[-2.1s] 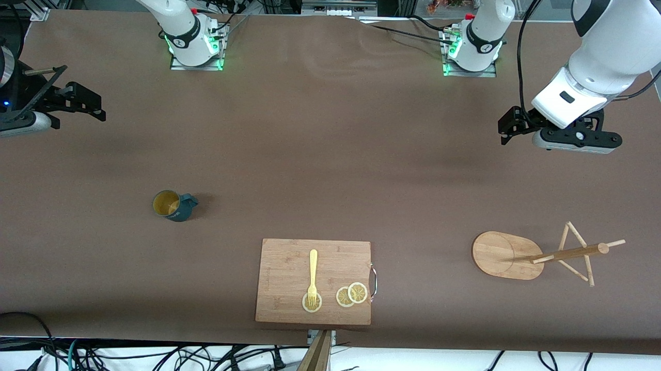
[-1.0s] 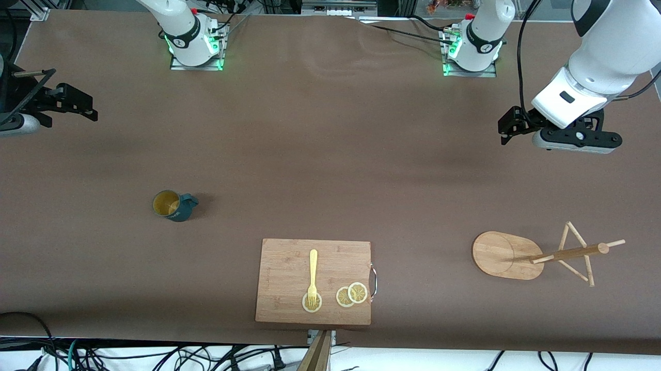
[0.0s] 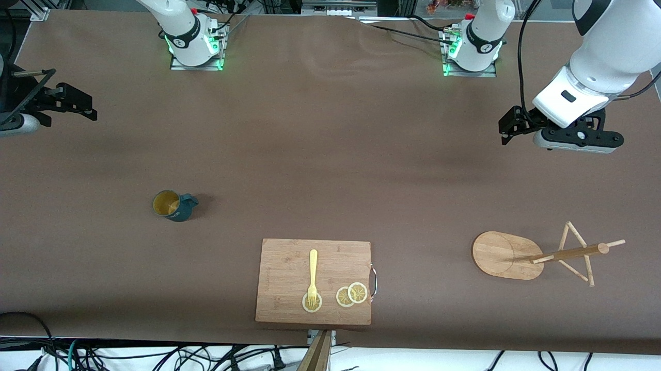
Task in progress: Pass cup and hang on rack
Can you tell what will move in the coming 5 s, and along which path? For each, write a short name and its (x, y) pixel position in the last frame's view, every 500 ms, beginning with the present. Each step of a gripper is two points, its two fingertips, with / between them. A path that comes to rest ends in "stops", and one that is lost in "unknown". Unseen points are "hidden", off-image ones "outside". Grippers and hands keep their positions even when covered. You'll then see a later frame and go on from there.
teal mug with yellow interior: (174, 206) (174, 206) (174, 206) (174, 206) (177, 206) (200, 204) (277, 198) (358, 185) (368, 179) stops
robot's right gripper: (53, 122)/(94, 117) (82, 155)/(119, 152) (123, 195)/(153, 193) (134, 206)/(161, 204) (148, 207)/(159, 206) (174, 204)/(176, 204) (270, 198)/(272, 199) (341, 183)/(342, 183) (353, 177)/(354, 177) (353, 178)/(354, 178) (346, 176)/(362, 179)

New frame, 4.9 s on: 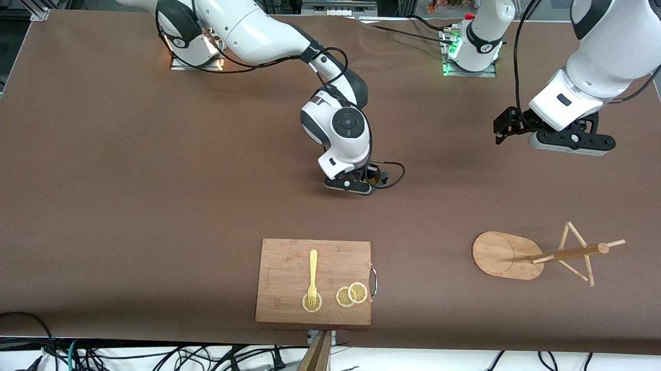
teal mug with yellow interior: (368, 179) (368, 179) (368, 179) (368, 179) (368, 179) (368, 179) (368, 179) (368, 179) (366, 179) (370, 184) (416, 170)
robot's left gripper: (498, 140)/(539, 145) (486, 136)/(524, 143) (467, 119)/(496, 139) (433, 144)/(449, 172) (416, 149)/(421, 179) (410, 166)/(411, 194) (396, 173)/(398, 200) (378, 167)/(380, 193) (377, 178)/(377, 185) (379, 180)/(380, 186) (425, 167)/(425, 173)
robot's right gripper: (348, 177)/(360, 179) (330, 169)/(359, 175) (237, 179)/(272, 190) (168, 168)/(206, 175) (94, 153)/(135, 156) (65, 121)/(105, 123) (71, 124)/(111, 126) (66, 128)/(108, 130) (70, 128)/(112, 130) stops

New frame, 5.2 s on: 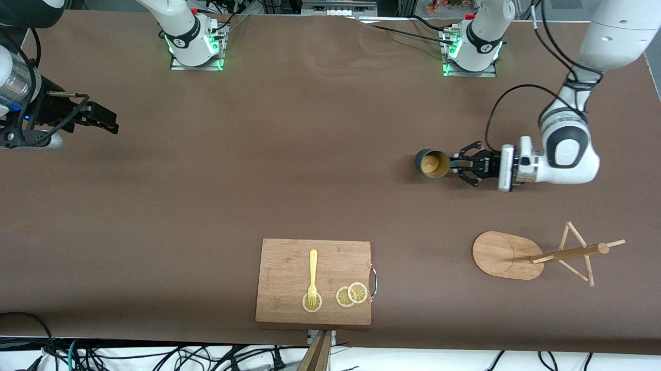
teal mug with yellow interior: (433, 164) (489, 157) (523, 168) (538, 182) (553, 196) (561, 213) (565, 226) (570, 229) (563, 230) stops
robot's left gripper: (445, 160)/(444, 166) (500, 149)/(500, 155) (539, 158)/(536, 163) (554, 171)/(551, 174) (565, 180)/(560, 181) (575, 202)/(570, 202) (579, 213)/(573, 214) (584, 216)/(578, 216) (604, 212)/(582, 214) (607, 192)/(592, 197) (583, 172)/(591, 183)

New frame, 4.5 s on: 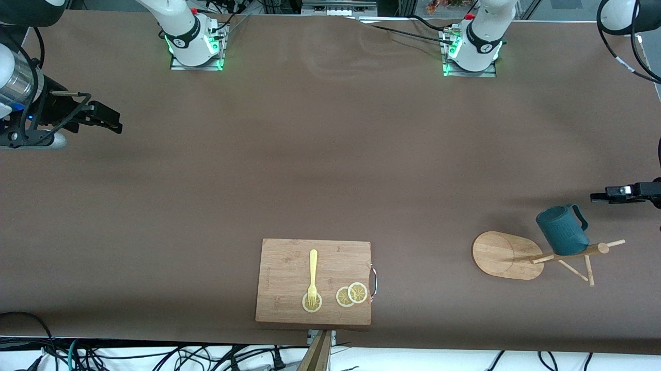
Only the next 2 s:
robot's left gripper: (607, 192)/(592, 197) (583, 172)/(591, 183) (530, 148)/(567, 161) (526, 151)/(566, 163) (547, 159)/(589, 167)

